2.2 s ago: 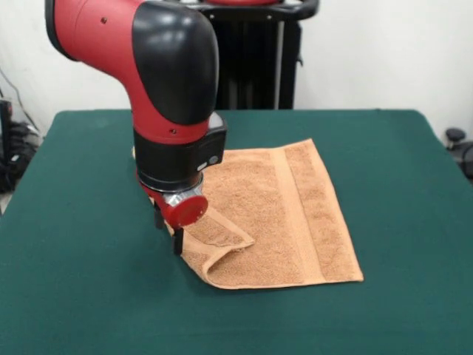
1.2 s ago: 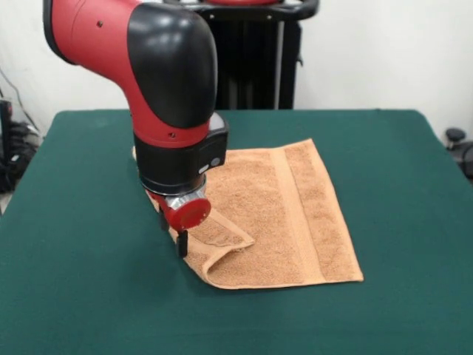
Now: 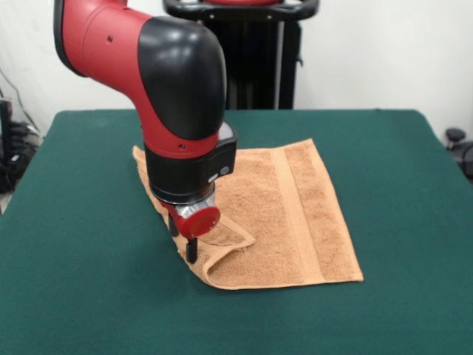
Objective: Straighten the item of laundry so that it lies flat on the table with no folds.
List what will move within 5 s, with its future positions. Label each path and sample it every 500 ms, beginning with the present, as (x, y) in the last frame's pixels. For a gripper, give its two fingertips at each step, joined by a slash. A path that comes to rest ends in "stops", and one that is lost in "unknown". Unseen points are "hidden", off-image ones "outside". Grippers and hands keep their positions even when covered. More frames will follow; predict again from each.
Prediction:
gripper: (187, 257)/(175, 237) (187, 255)/(175, 235) (186, 233)/(173, 213) (170, 208)/(157, 187) (182, 210)/(168, 189) (186, 213)/(171, 192) (188, 223)/(173, 202) (193, 230)/(179, 209) (204, 235)/(189, 214) (222, 239)/(206, 218) (233, 243)/(217, 222)

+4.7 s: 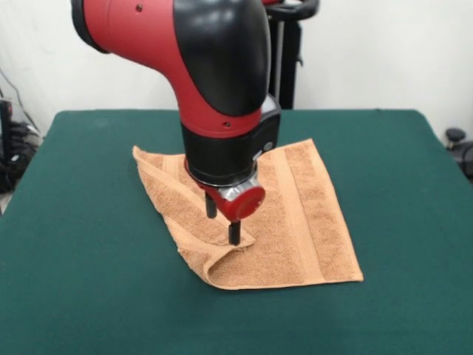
gripper: (229, 240)/(213, 219) (234, 244)/(218, 224) (232, 245)/(216, 224) (231, 246)/(216, 225) (234, 262)/(218, 242) (235, 266)/(219, 245) (235, 265)/(218, 245) (232, 260)/(221, 246) (227, 252)/(227, 252) (219, 249)/(219, 249) (179, 259)/(179, 259)

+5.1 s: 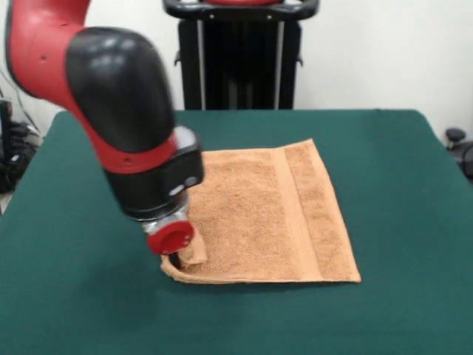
orange towel: (244, 215) (236, 220) (237, 221) stops
gripper: (177, 261)/(177, 261) (154, 279)/(154, 279) (156, 279)/(156, 279) (156, 281)/(156, 281) (155, 281)/(155, 281) (156, 281)/(156, 281) (165, 292)/(160, 284) (175, 297)/(159, 283) stops

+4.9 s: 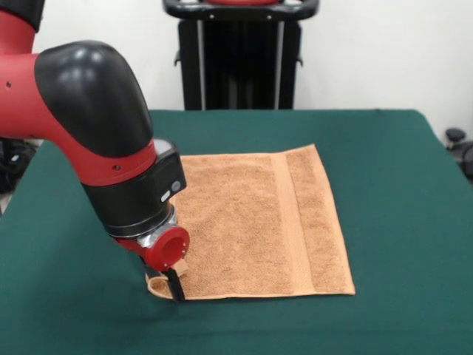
gripper: (176, 297)/(159, 283) (165, 291)/(155, 282) (157, 285)/(157, 285) (157, 283)/(157, 283) (153, 281)/(153, 281) (152, 282)/(152, 282) (154, 283)/(154, 283) (179, 298)/(157, 284) (177, 296)/(154, 282) (164, 293)/(141, 278) (137, 280)/(115, 265)

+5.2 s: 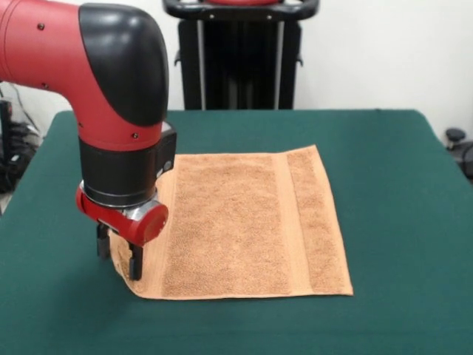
gripper: (131, 275)/(109, 260) (134, 267)/(112, 252) (130, 254)/(108, 238) (113, 227)/(91, 210) (100, 217)/(79, 200) (115, 228)/(93, 211) (122, 232)/(101, 216) (116, 235)/(95, 218) (108, 245)/(87, 228) (104, 256)/(83, 238) (112, 270)/(92, 252)

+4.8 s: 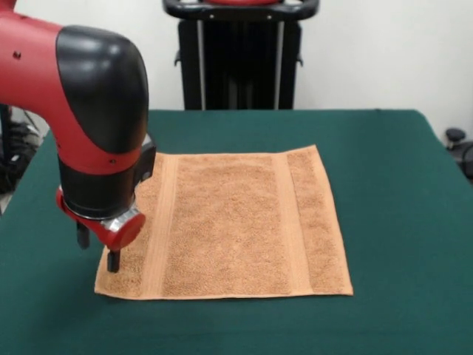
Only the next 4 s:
gripper: (108, 265)/(88, 247) (108, 273)/(88, 255) (109, 274)/(88, 255) (104, 235)/(83, 215) (79, 185)/(57, 164) (88, 165)/(66, 145) (117, 174)/(96, 156) (127, 177)/(107, 161) (129, 169)/(108, 155)

